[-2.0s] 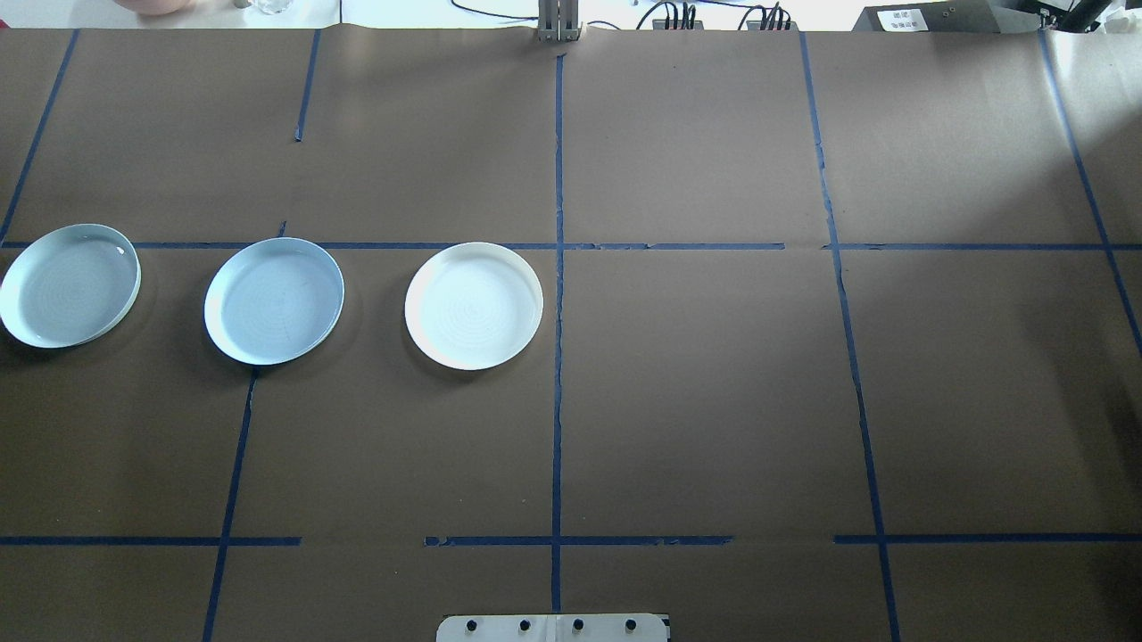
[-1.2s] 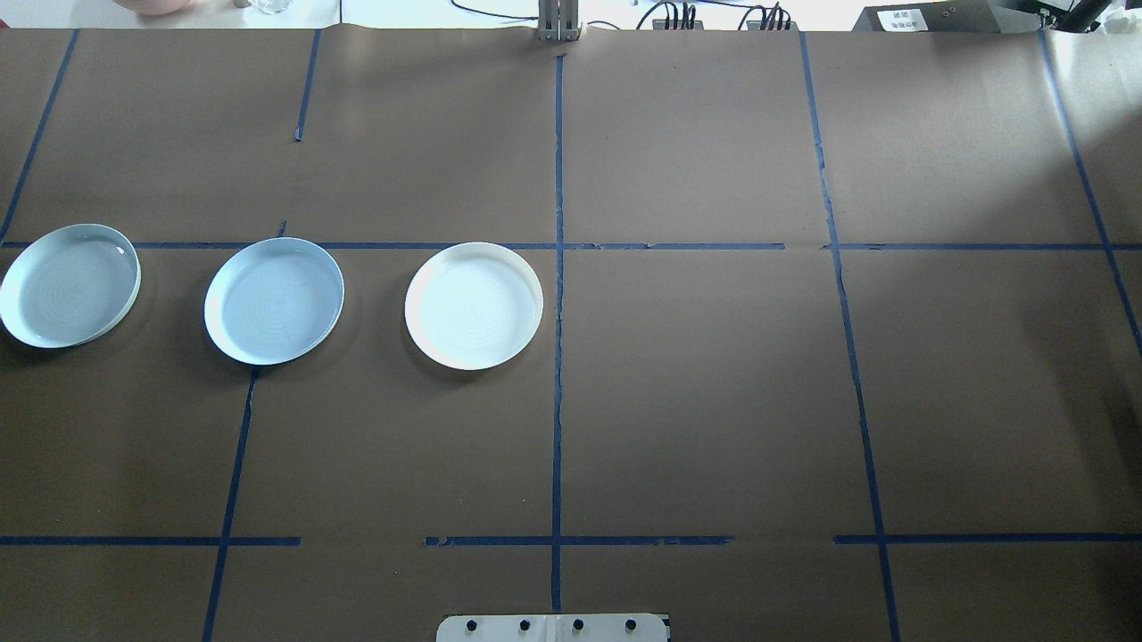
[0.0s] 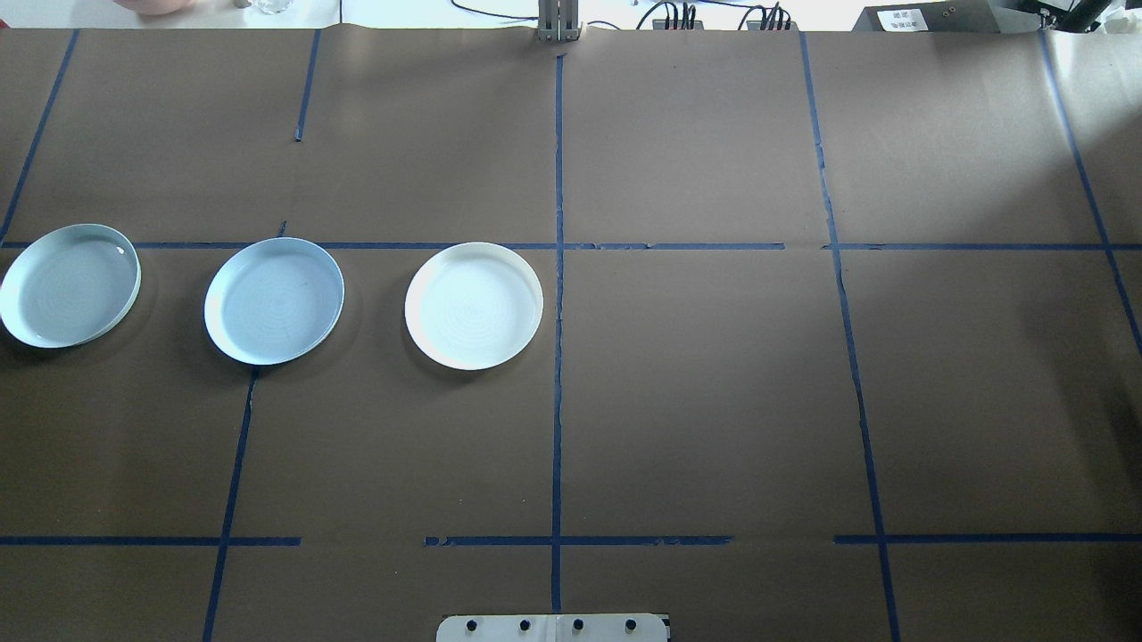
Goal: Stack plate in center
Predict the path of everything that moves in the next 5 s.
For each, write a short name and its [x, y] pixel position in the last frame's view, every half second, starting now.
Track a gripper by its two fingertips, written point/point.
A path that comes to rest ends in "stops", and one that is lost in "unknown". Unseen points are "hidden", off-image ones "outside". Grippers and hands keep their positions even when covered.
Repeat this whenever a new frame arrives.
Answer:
pale blue plate: [70, 285] [70, 285] [70, 285] [70, 285] [70, 285] [70, 285] [69, 287] [68, 294] [114, 282] [152, 289] [208, 298]
robot gripper: outside outside [10, 279]/[0, 297] [21, 287]/[0, 301] [22, 287]/[0, 301] [23, 289]/[1, 303] [24, 294]/[4, 304] [20, 294]/[12, 300] [57, 274]/[50, 279] [98, 282]/[91, 287] [154, 290]/[147, 295]

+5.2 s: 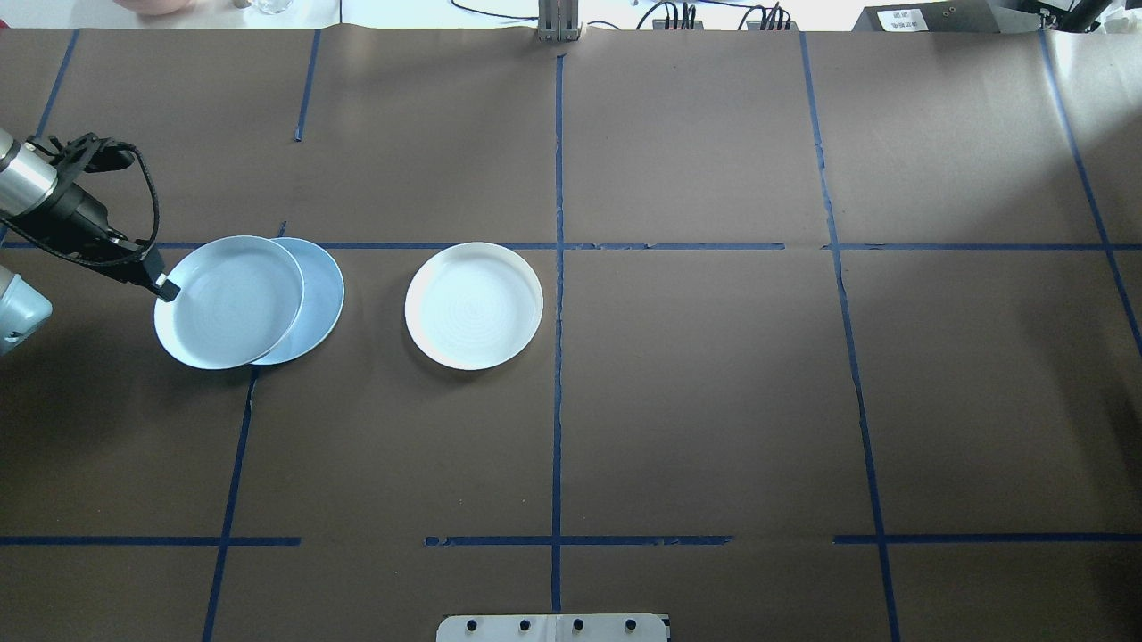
pale blue plate: [228, 301] [257, 294] [270, 293] stops
robot gripper: [175, 292]/[168, 298] [202, 284]/[195, 290] [214, 278]/[205, 283] [243, 268]/[208, 274] [312, 263]/[259, 272] [395, 300]/[338, 309] [437, 329]/[390, 338] [432, 309]/[390, 322] [428, 299]/[388, 312] [428, 300]/[391, 312] [419, 300]/[411, 304]

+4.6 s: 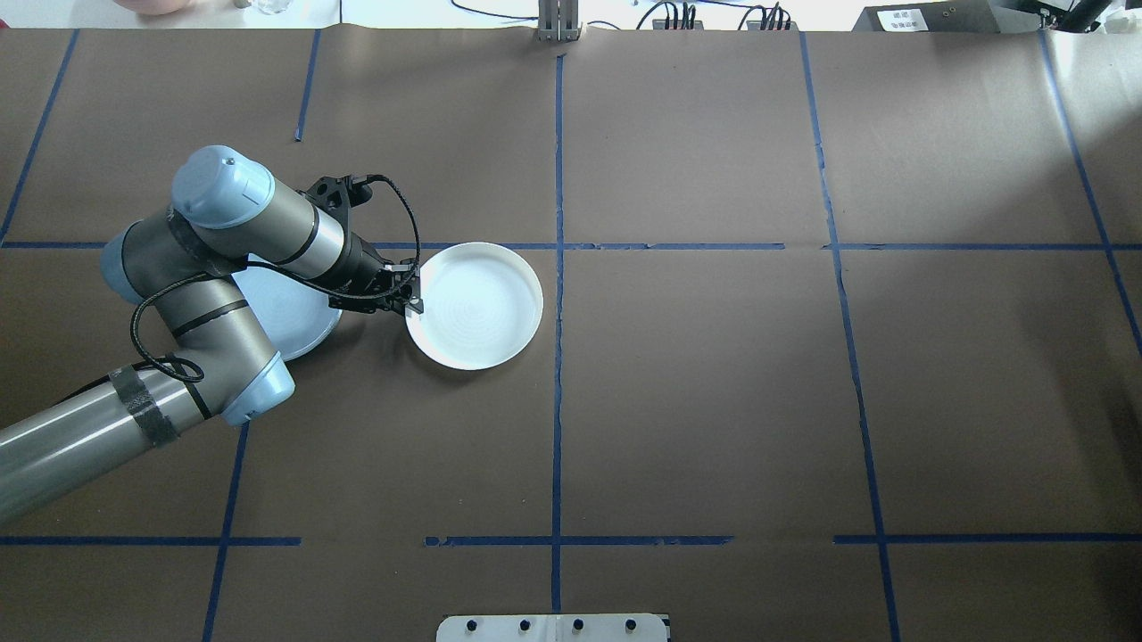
white plate: [473, 305] [474, 289] [408, 226] [337, 235] [301, 263] [281, 280] [266, 291] [270, 292] stops
robot gripper: [421, 305]/[412, 310] [418, 298]/[411, 302] [348, 235]/[340, 239] [277, 241]/[269, 244] [241, 264]/[233, 269] [219, 278]/[212, 283] [205, 287]/[198, 292] [208, 286]/[199, 291] [213, 281]/[185, 288] [154, 248]/[108, 248] outside

